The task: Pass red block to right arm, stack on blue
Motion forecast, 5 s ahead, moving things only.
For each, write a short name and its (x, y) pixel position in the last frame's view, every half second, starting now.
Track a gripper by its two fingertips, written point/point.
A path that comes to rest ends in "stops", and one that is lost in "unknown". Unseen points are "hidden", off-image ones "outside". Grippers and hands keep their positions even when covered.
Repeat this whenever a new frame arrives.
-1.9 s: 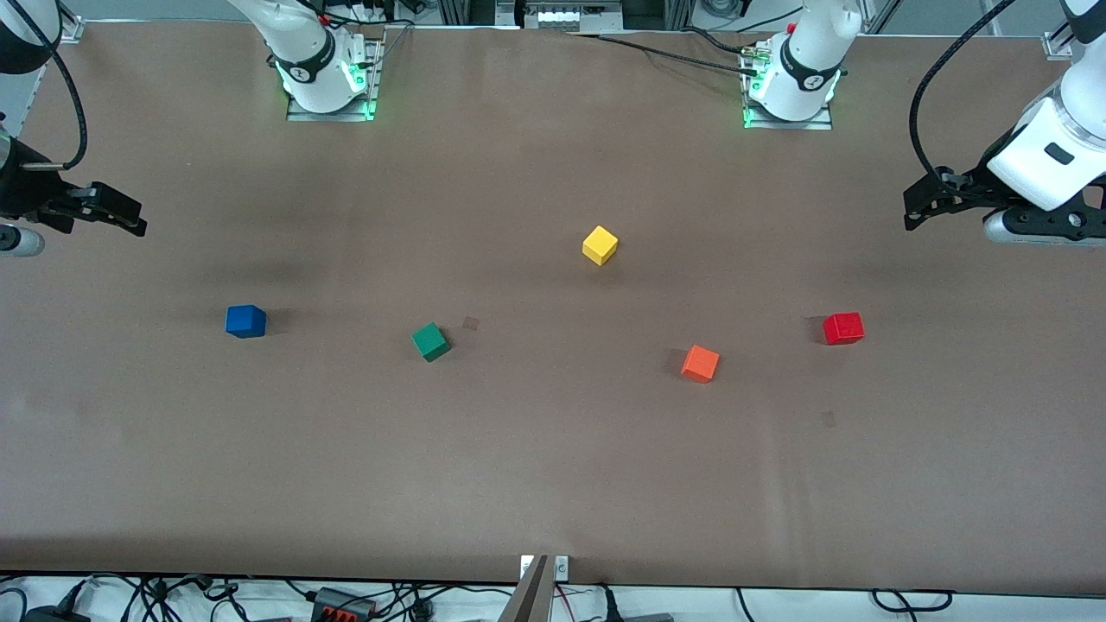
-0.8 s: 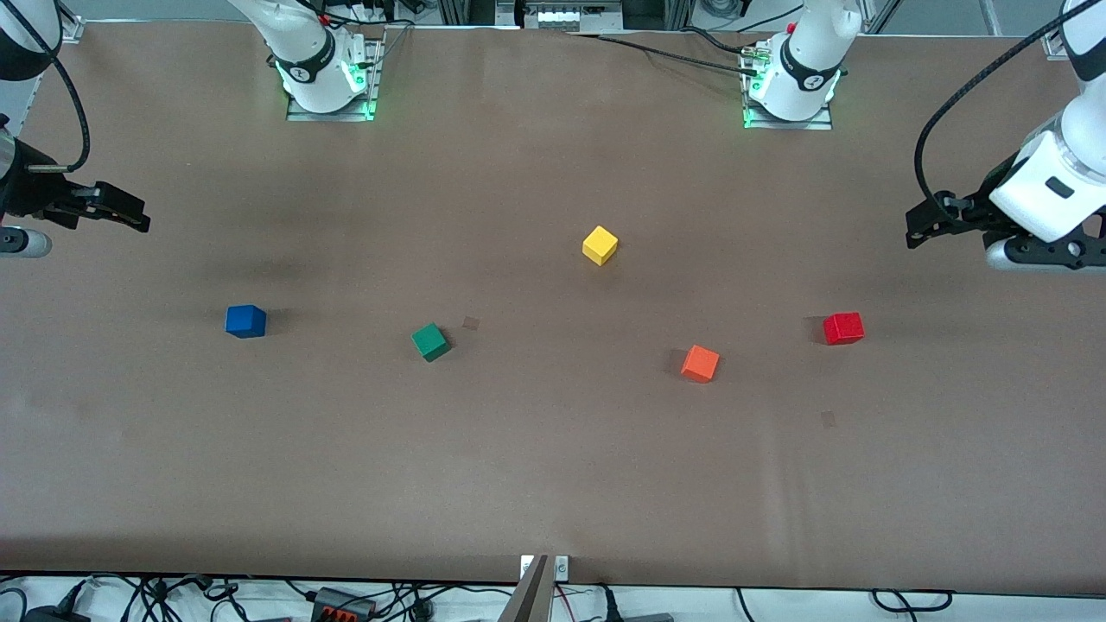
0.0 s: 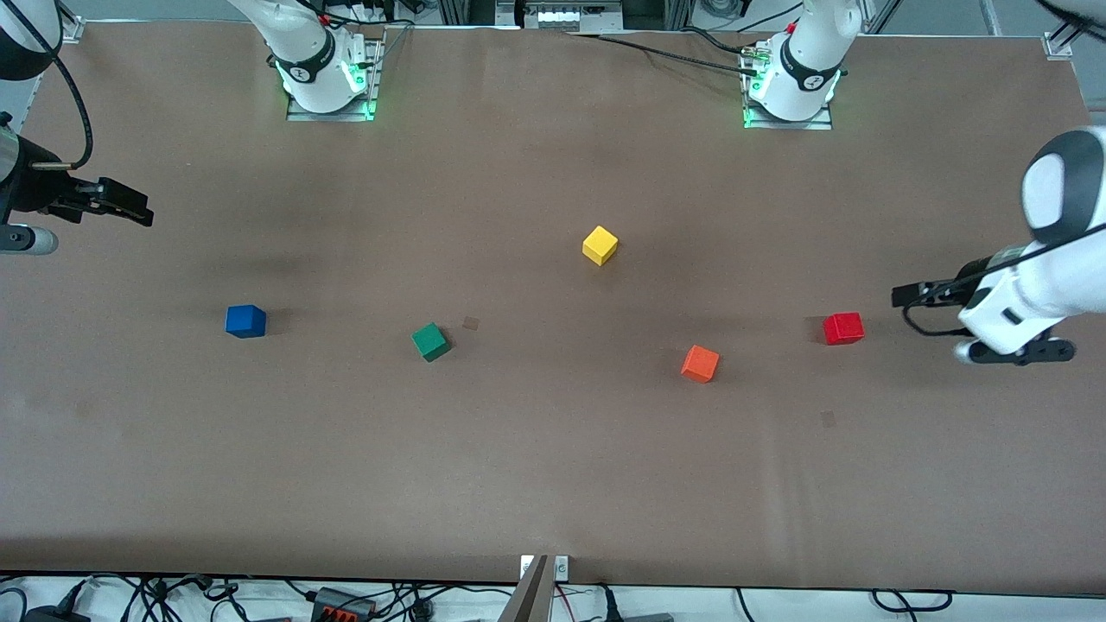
red block: (843, 328) (843, 328) (843, 328) (843, 328) (843, 328) (862, 335) (889, 334) (865, 326) (797, 318) (706, 300) (616, 283)
robot's left gripper: (896, 299)/(954, 297) (842, 326)/(891, 325) (815, 323)/(860, 324) (825, 325)/(869, 326) (826, 327)/(856, 328) (838, 337)/(865, 339) (877, 324)/(908, 333) (867, 318)/(896, 335) (797, 302)/(809, 333) (698, 281)/(696, 318) (616, 261)/(611, 299)
robot's right gripper: (85, 217)/(148, 220) (85, 217)/(148, 220) (87, 217)/(150, 220) (89, 217)/(153, 219) (89, 217)/(153, 219) (88, 217)/(152, 219) (89, 217)/(153, 218) (95, 217)/(157, 217) (158, 217)/(221, 209) (226, 225)/(275, 210) (332, 250)/(349, 232)

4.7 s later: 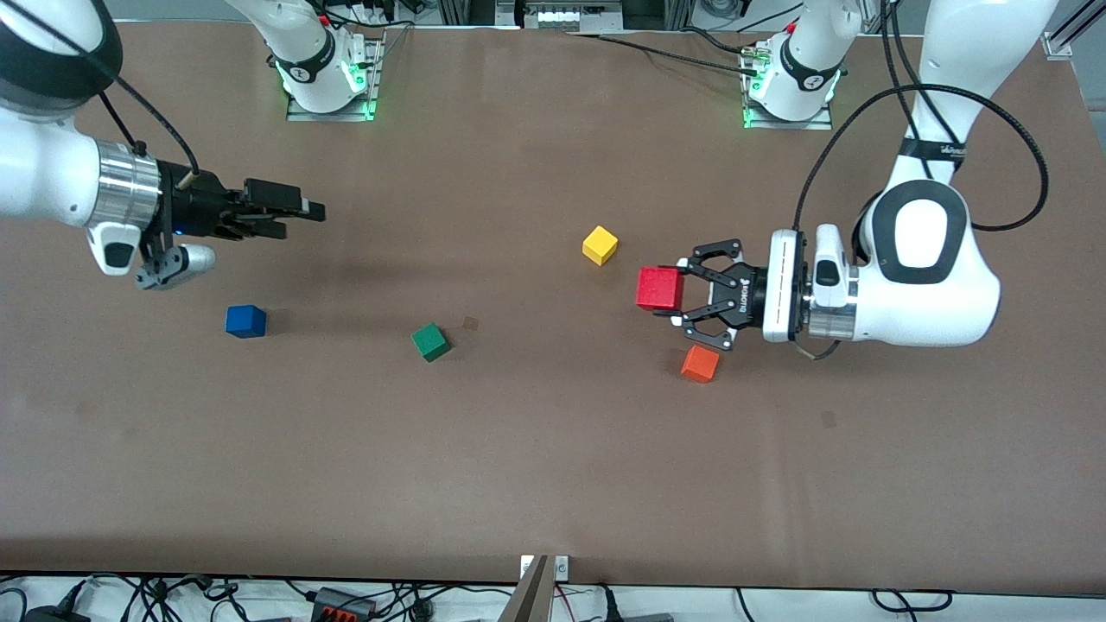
red block: (658, 289) (578, 277) (506, 259) (490, 260) (486, 261) (486, 261) (487, 264) (488, 266) (488, 269) (451, 286) (368, 295)
robot's left gripper: (656, 271)/(651, 309) (575, 262)/(573, 301) (494, 239)/(495, 277) (481, 243)/(484, 281) (481, 247)/(484, 284) (480, 247)/(483, 285) (480, 249)/(484, 286) (481, 252)/(485, 289) (493, 245)/(500, 308) (550, 258)/(550, 320) (672, 236)/(655, 296)
robot's right gripper: (286, 232)/(320, 214) (358, 260)/(361, 242) (407, 278)/(393, 260) (454, 272)/(439, 256) (466, 276)/(456, 260) (485, 272)/(479, 255) (490, 272)/(487, 256) (494, 270)/(492, 257) (494, 272)/(492, 259) (454, 289)/(460, 277) (365, 302)/(380, 291)

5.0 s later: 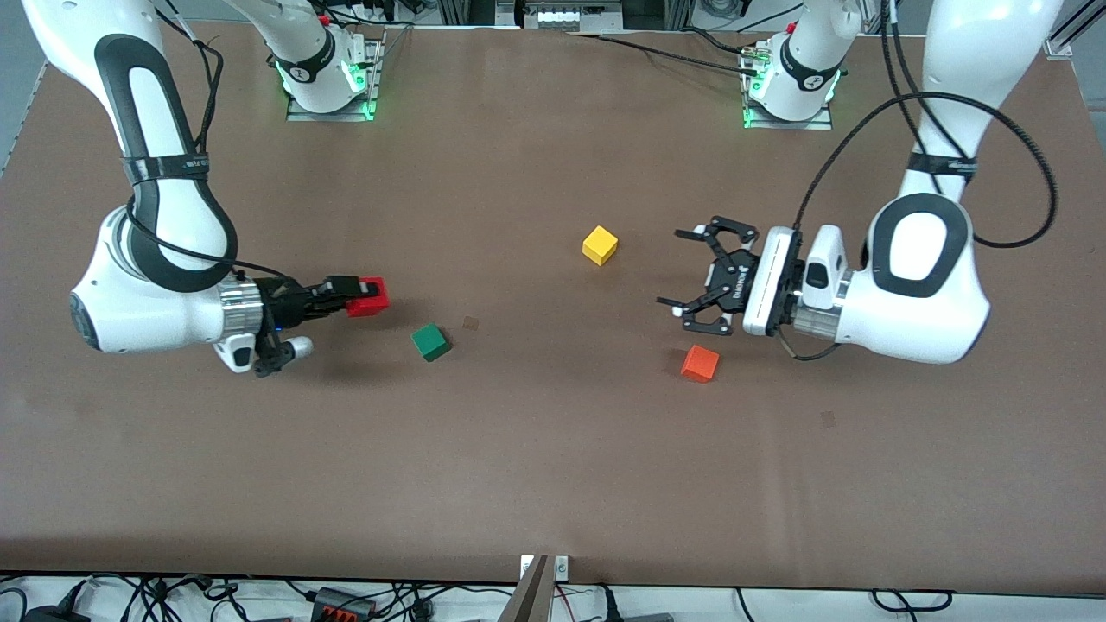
red block: (366, 295) (265, 303) (223, 314) stops
robot's left gripper: (674, 235)/(657, 296) (729, 222)/(720, 280) (815, 215)/(842, 267) (898, 188)/(960, 217) (910, 213)/(974, 221) (923, 217)/(992, 222) (932, 221)/(1001, 225) (924, 220)/(993, 225) stops
robot's right gripper: (362, 302)/(378, 291) (244, 304)/(267, 297) (214, 316)/(241, 311) (216, 315)/(244, 311) (217, 315)/(245, 311) (218, 315)/(246, 311) (218, 315)/(245, 312) (219, 315)/(247, 312) (220, 315)/(249, 312) (193, 311)/(243, 307) (122, 286)/(183, 284)

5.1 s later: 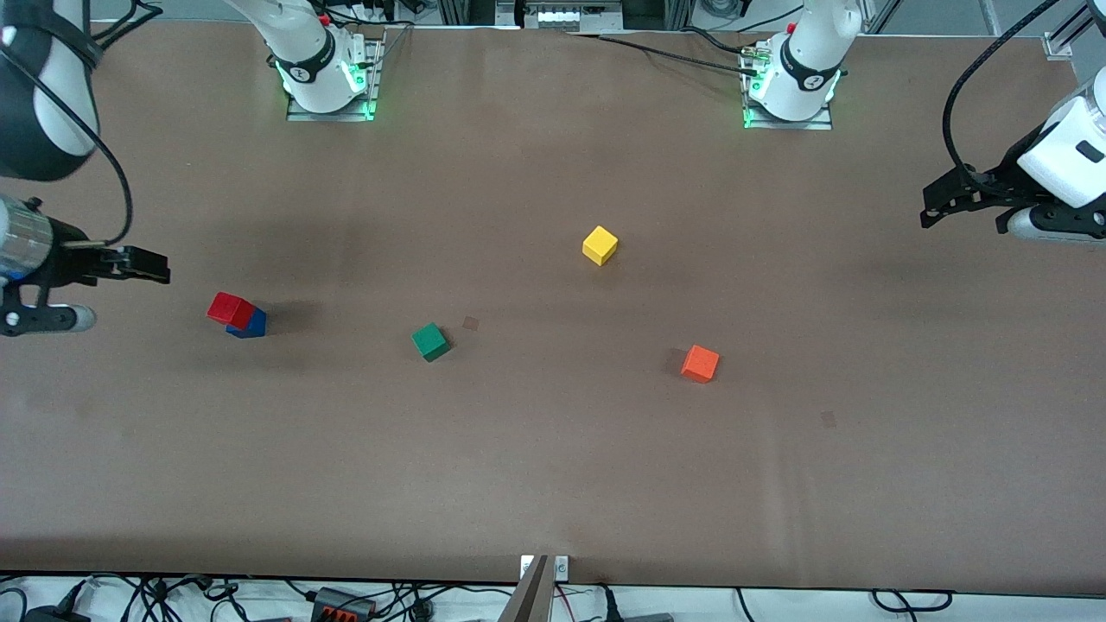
robot's right gripper: (102, 279)/(166, 277) (55, 268)/(125, 269) (47, 268)/(113, 270) (26, 267)/(91, 270) (43, 251)/(111, 255) (57, 238)/(124, 241) (63, 237)/(128, 241) (61, 233)/(127, 236) (58, 228)/(125, 231) stops

